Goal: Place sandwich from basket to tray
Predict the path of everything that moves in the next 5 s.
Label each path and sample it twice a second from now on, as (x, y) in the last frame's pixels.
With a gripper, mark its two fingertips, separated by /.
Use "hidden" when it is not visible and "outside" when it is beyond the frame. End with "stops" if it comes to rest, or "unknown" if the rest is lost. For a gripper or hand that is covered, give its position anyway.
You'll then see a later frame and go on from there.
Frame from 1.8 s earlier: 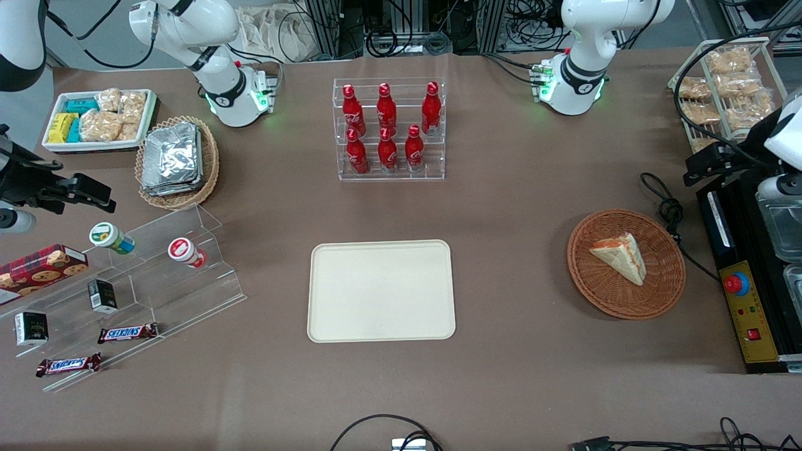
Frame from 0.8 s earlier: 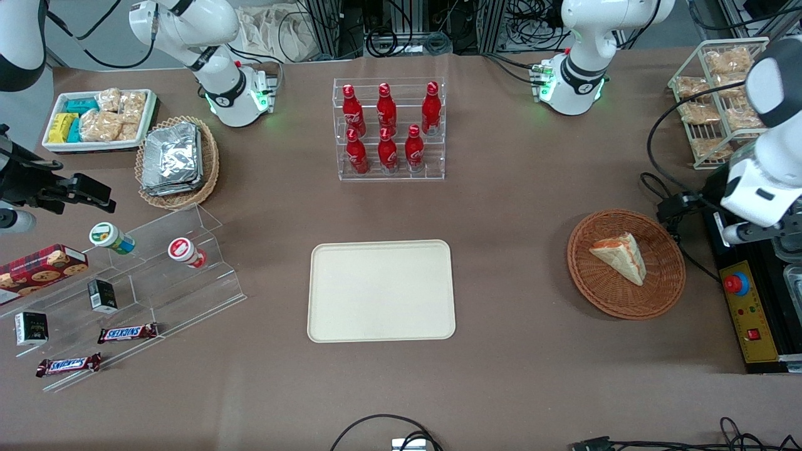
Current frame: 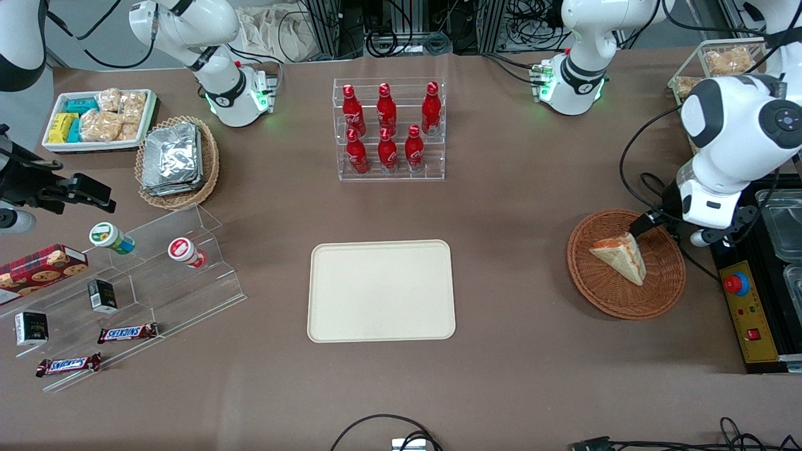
triangular sandwich: (622, 257) (622, 257) (622, 257) (622, 257) (621, 257) (620, 261) (620, 264) (612, 267) (596, 271) (558, 272) (482, 273)
gripper: (634, 232)/(665, 215) (621, 240)/(647, 222) (616, 252)/(639, 232) (617, 260)/(638, 240) (616, 262)/(633, 243) (621, 259)/(627, 253) (621, 261)/(629, 258) (610, 258)/(619, 258) (596, 254)/(604, 255) (556, 253)/(564, 254) (480, 254)/(488, 255)

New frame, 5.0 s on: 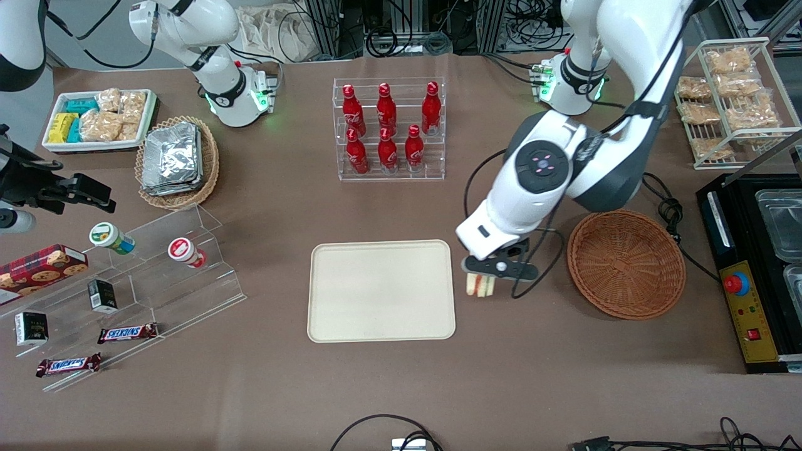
triangular sandwich: (481, 273) (454, 280) (430, 285) stops
gripper: (479, 254)/(487, 255) (437, 264)/(445, 265) (427, 272)/(434, 273) (423, 276)/(431, 278) (418, 276)/(433, 278) (408, 279)/(436, 279) (413, 291)/(449, 287) (452, 299)/(490, 287) (526, 307)/(568, 288) (606, 283)/(655, 267) (640, 267)/(691, 254)

